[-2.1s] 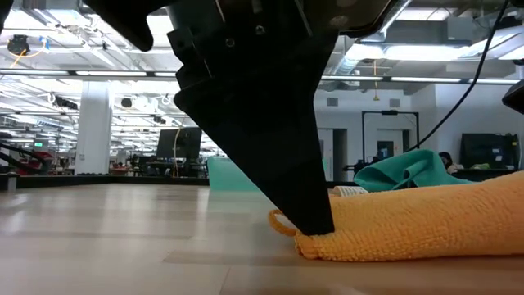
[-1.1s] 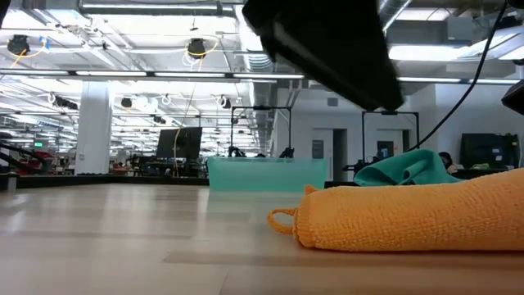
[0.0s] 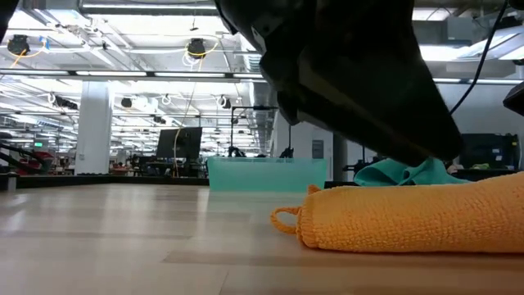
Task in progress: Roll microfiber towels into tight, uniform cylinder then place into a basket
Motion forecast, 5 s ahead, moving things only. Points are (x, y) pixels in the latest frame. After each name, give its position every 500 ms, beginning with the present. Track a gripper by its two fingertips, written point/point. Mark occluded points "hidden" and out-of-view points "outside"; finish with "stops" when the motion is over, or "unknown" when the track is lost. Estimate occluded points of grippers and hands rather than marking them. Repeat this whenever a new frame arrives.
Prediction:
orange microfiber towel: (430, 216) (430, 221) (432, 227) (432, 226) (432, 234) (432, 228) (431, 219) (431, 220) (431, 220) (435, 217) (440, 214)
robot's left gripper: (431, 153)/(464, 145) (428, 204)/(462, 207) (415, 213)/(454, 212) (388, 153)/(410, 157) (373, 203)/(396, 214) (372, 208)/(398, 221) (401, 135)/(426, 142) (412, 173)/(440, 184) (408, 179)/(437, 188) (430, 177)/(438, 180) (443, 241)/(443, 242)

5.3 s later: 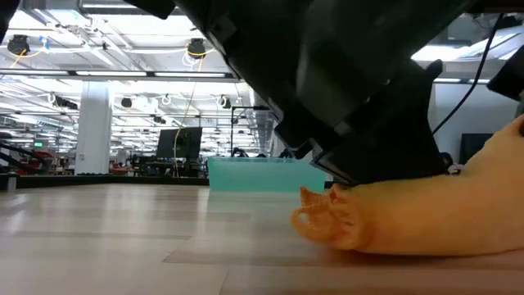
orange microfiber towel: (442, 211) (446, 203) (434, 195) (427, 190) (428, 194) (426, 206) (426, 210) stops
robot's left gripper: (458, 248)/(458, 248) (459, 239)/(459, 239) (434, 204)/(434, 204) outside (462, 130)/(462, 130) (385, 168)/(385, 168) (365, 224)/(365, 224) (361, 242)/(361, 242) (361, 248)/(361, 248) (355, 267)/(355, 267) (354, 267)/(354, 267)
robot's right gripper: outside (489, 191)/(488, 191) (482, 221)/(481, 221) (480, 224)/(479, 223) (481, 224)/(480, 224) (481, 224)/(480, 224) (481, 224)/(480, 224) (482, 225)/(481, 224) (482, 225)/(481, 224) (481, 226)/(477, 224) (479, 184)/(473, 184)

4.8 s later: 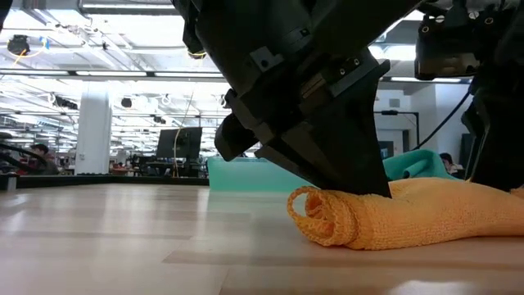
robot's left gripper: (354, 267)/(354, 267) (354, 267)/(354, 267) (354, 267)/(354, 267) (354, 267)/(354, 267) (354, 266)/(354, 266) (346, 260)/(360, 267) (356, 108)/(370, 103) (400, 113)/(417, 108) (381, 178)/(397, 174) (370, 237)/(386, 238) (349, 266)/(365, 267)
robot's right gripper: (485, 215)/(478, 212) (492, 182)/(488, 179) (444, 100)/(439, 107) (444, 181)/(439, 181) (474, 231)/(472, 230) (475, 235)/(473, 234) (475, 235)/(473, 234) (475, 235)/(473, 234) (469, 234)/(468, 233) (467, 234)/(466, 233) (459, 234)/(453, 230)

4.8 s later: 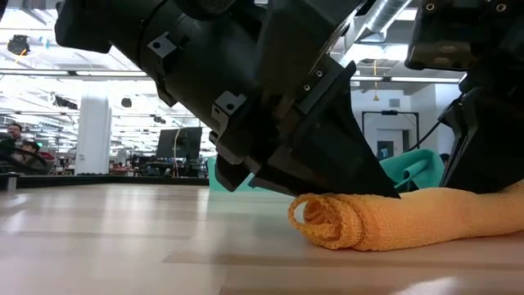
orange microfiber towel: (426, 216) (426, 215) (424, 211) (422, 209) (422, 208) (422, 208) (422, 208) (424, 209) (426, 209) (427, 209) (426, 204)
robot's left gripper: (354, 260)/(369, 262) (343, 271)/(358, 272) (343, 272)/(358, 272) (342, 272)/(357, 273) (342, 272)/(358, 272) (343, 271)/(358, 271) (345, 269)/(360, 269) (345, 269)/(360, 270) (346, 271)/(360, 273) (343, 222)/(355, 223) (279, 74)/(281, 74)
robot's right gripper: (461, 234)/(457, 231) (460, 211)/(451, 209) (460, 191)/(452, 191) (498, 85)/(480, 95) outside/(503, 97) outside/(453, 178) (513, 188)/(429, 152) outside/(448, 215) outside/(459, 222) (513, 249)/(494, 240) (504, 249)/(486, 240)

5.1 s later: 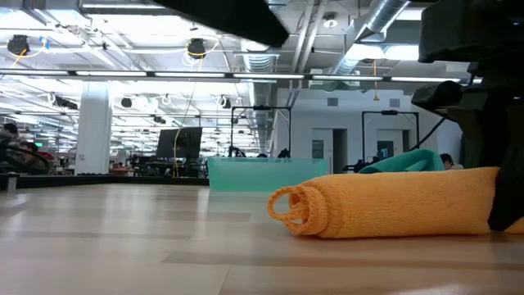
orange microfiber towel: (426, 203) (426, 203) (421, 202) (413, 201) (401, 195) (359, 169) (313, 120) (295, 118) (285, 127) (278, 144) (275, 163)
robot's left gripper: (288, 41)/(290, 39) (304, 29)/(310, 21) (364, 89)/(401, 71) (343, 194)/(367, 232) (325, 217)/(327, 224) (297, 166)/(297, 169) (270, 127)/(270, 129) (263, 98)/(263, 99) (263, 116)/(264, 117) (255, 155)/(255, 156) (250, 164)/(251, 165)
robot's right gripper: (501, 248)/(484, 239) (499, 248)/(483, 239) (492, 246)/(476, 238) (490, 246)/(475, 238) (482, 244)/(468, 236) (411, 193)/(405, 189) (338, 117)/(337, 115) (306, 98)/(305, 98) (296, 118)/(296, 117) (288, 159)/(288, 158) (290, 169)/(290, 169)

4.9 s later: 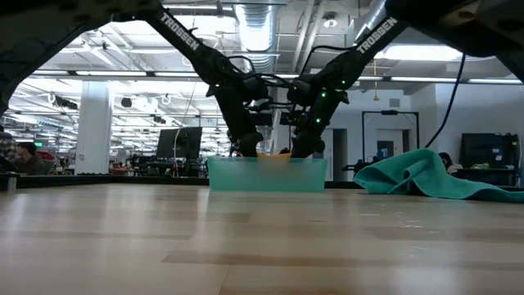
orange microfiber towel: (274, 162) (276, 168) (277, 170) (277, 174) (280, 177) (281, 178) (279, 178) (282, 177) (290, 177) stops
translucent teal plastic basket: (267, 175) (267, 175) (267, 175) (270, 174) (275, 174) (278, 175) (278, 175) (280, 175) (284, 175) stops
robot's left gripper: (250, 164)/(251, 165) (250, 171)/(251, 171) (249, 171)/(250, 172) (246, 171)/(248, 174) (246, 169)/(250, 173) (259, 149)/(263, 151) (256, 121)/(260, 121) (255, 107)/(258, 107) (250, 79)/(253, 79) (233, 58)/(235, 56) (245, 53)/(246, 47)
robot's right gripper: (290, 169)/(290, 169) (292, 176)/(292, 176) (292, 177)/(292, 176) (297, 179)/(297, 179) (303, 181)/(303, 180) (304, 182)/(303, 180) (304, 181)/(303, 180) (303, 182)/(302, 179) (313, 176)/(309, 169) (321, 132)/(320, 132) (366, 119)/(366, 125)

